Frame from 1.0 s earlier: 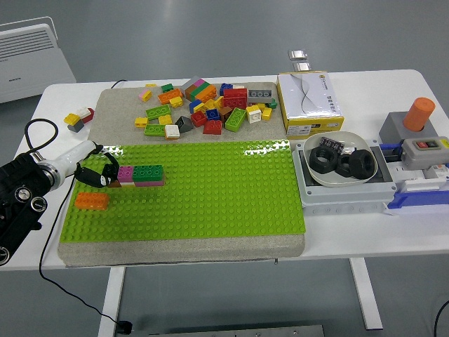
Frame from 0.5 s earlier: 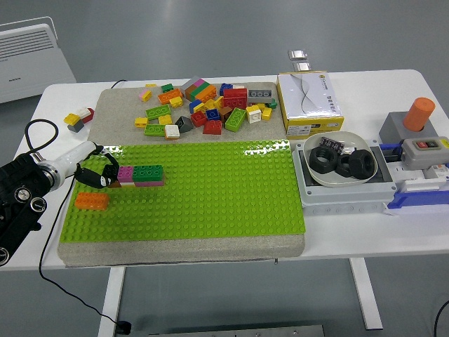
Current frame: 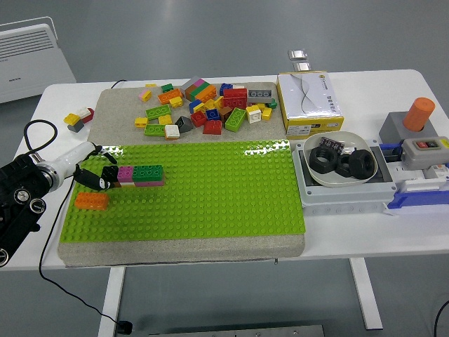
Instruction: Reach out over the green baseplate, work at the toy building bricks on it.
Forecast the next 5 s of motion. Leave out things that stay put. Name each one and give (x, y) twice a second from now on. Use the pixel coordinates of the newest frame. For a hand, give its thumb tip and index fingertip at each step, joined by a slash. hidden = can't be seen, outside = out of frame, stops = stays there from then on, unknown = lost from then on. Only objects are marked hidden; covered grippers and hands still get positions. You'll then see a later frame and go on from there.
white and black robot hand: (112, 184)/(116, 163) (110, 177)/(110, 152) (115, 176)/(106, 150) (126, 180)/(107, 162) (129, 185)/(111, 168) (132, 187)/(114, 171) (133, 188)/(114, 171) (134, 187)/(114, 170) (127, 178)/(110, 161) (105, 173)/(92, 154) (83, 197)/(82, 173)

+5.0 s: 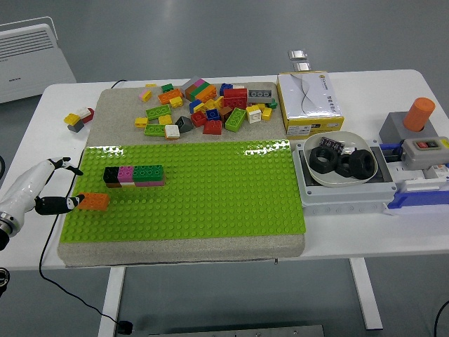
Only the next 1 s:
white and black robot hand: (83, 197)/(82, 173) (76, 201)/(78, 183) (84, 199)/(88, 185)

